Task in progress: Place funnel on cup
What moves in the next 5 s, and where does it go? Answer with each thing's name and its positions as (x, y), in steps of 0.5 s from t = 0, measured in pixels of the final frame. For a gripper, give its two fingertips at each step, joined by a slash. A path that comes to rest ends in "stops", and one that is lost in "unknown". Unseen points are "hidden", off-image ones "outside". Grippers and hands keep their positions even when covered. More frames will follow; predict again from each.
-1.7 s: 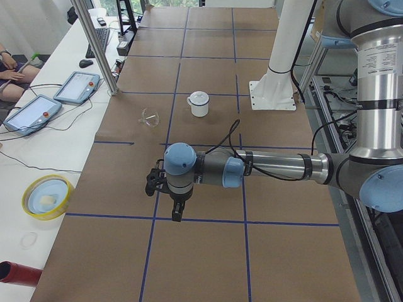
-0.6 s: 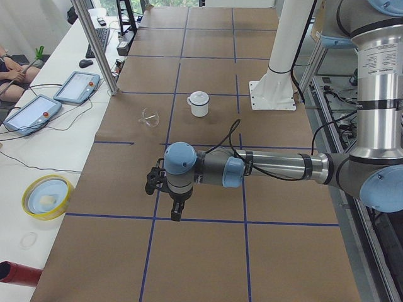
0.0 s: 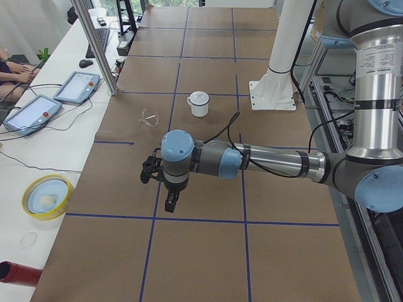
robot's left gripper: (172, 208)/(179, 186) (154, 176)/(161, 156) (158, 123)/(162, 108) (176, 102)/(179, 89) (190, 99)/(191, 88) (198, 97)/(199, 87) (198, 100)/(198, 90) (199, 99)/(200, 92) (201, 99)/(201, 92) stops

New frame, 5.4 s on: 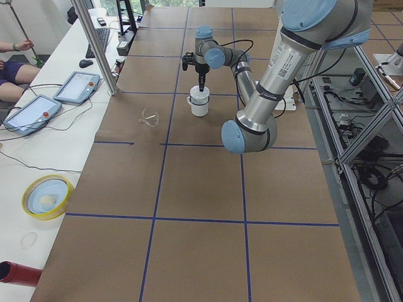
white round lid: (200, 92) (197, 96) (195, 113) (194, 124) (193, 128) (192, 133) stops
robot's left gripper: (202, 92)/(202, 88) (199, 94)/(199, 90) (198, 113)/(199, 109) (196, 127)/(196, 122) (195, 132)/(195, 123) (191, 125)/(190, 112) (173, 114)/(168, 101) (155, 111)/(146, 98) (156, 117)/(147, 105) (155, 117)/(147, 105) (151, 115)/(148, 110)

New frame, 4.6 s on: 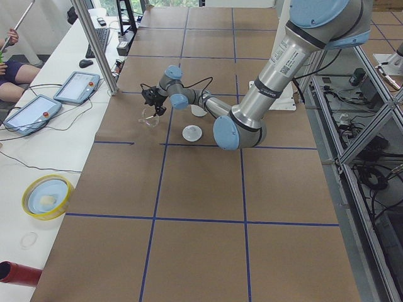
clear glass funnel: (149, 117) (150, 111) (152, 106) (160, 95) (174, 84) (188, 81) (200, 80) (203, 85) (202, 90) (200, 95) (200, 97)
robot's left gripper: (155, 117)/(147, 105) (151, 115)/(148, 111) (146, 104)/(145, 103) (157, 87)/(156, 86) (171, 74)/(170, 73) (191, 74)/(190, 73) (199, 76)/(199, 75) (204, 82)/(204, 82) (206, 86)/(206, 86) (205, 89)/(205, 88) (205, 91)/(205, 85)

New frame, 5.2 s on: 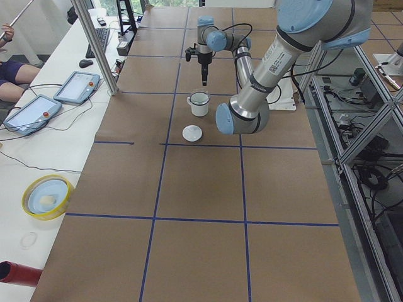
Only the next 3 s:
robot's left gripper: (205, 87)/(205, 79) (191, 80)/(191, 69) (167, 106)/(171, 93) (152, 162)/(160, 145) (166, 211)/(175, 191) (170, 218)/(177, 196) (170, 218)/(177, 196)

